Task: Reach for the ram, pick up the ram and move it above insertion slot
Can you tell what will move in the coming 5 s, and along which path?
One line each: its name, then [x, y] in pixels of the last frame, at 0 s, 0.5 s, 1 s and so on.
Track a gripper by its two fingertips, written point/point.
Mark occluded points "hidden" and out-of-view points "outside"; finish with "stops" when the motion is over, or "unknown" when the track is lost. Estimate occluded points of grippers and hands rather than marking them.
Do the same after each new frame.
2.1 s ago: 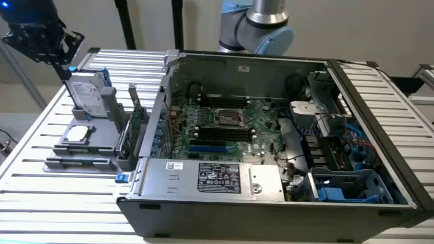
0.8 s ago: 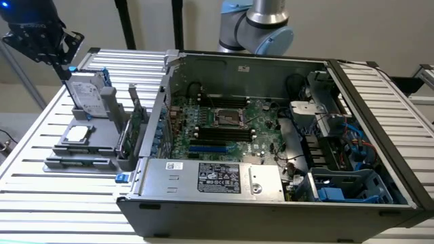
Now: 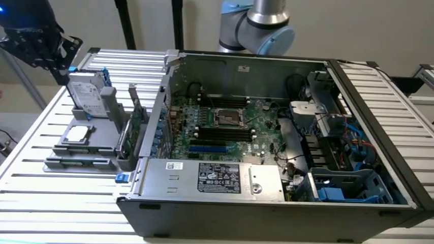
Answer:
gripper: [66, 82]/[65, 82] [63, 88]/[63, 88] [61, 95]/[60, 95] [58, 102]/[58, 102] [57, 108]/[57, 108] [57, 108]/[56, 108] stops

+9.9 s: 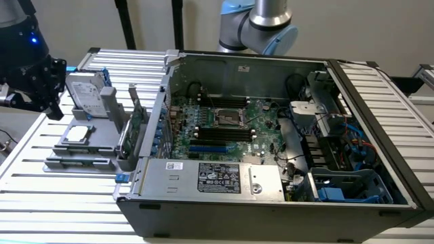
gripper: [58, 119]/[58, 119] [58, 119]/[58, 119] [61, 115]/[55, 123] [63, 116]/[55, 126] [65, 120]/[57, 130] [66, 124]/[59, 134] [68, 128]/[60, 138] [69, 132]/[62, 142] [70, 136]/[63, 147] [71, 140]/[64, 151] [72, 144]/[65, 155]

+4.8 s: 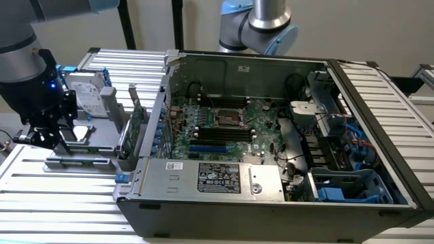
gripper: [72, 142]/[65, 153] [73, 146]/[66, 157] [74, 149]/[68, 160] [76, 152]/[70, 162] [76, 153]/[70, 164] [75, 155]/[69, 165] [76, 156]/[71, 167] [78, 158]/[72, 169] [79, 158]/[74, 169] stops

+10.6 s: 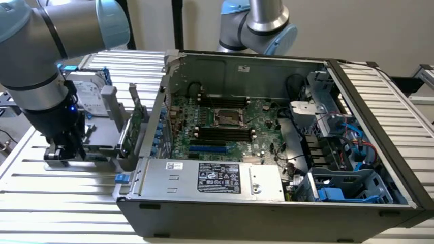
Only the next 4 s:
green RAM stick: [77, 158] [74, 152] [71, 147] [69, 141] [67, 135] [68, 127] [70, 120] [71, 112] [73, 105]
gripper: [80, 159]/[80, 161] [78, 156]/[77, 157] [74, 150]/[74, 151] [71, 143]/[70, 144] [70, 136]/[69, 137] [71, 128]/[71, 129] [75, 120]/[74, 121] [78, 111]/[77, 113] [82, 105]/[81, 107]

